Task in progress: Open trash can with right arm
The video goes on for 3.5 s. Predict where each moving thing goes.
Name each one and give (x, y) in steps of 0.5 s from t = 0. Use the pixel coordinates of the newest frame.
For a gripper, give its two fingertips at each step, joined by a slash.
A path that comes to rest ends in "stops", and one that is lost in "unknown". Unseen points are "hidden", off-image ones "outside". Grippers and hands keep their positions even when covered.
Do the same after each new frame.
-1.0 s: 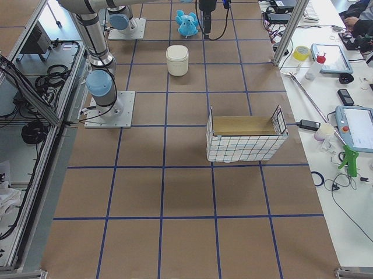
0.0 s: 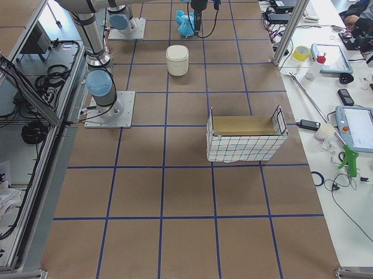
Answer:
cream trash can lid: (177, 51) (177, 51) (177, 51) (177, 51) (177, 48) (177, 46) (177, 44) (177, 42)
gripper: (196, 35)/(198, 35) (184, 41)/(185, 41) (178, 49)/(179, 49) (175, 52)/(176, 52) (180, 48)/(181, 48) (188, 44)/(189, 44) (199, 42)/(200, 42) (209, 41)/(210, 41)

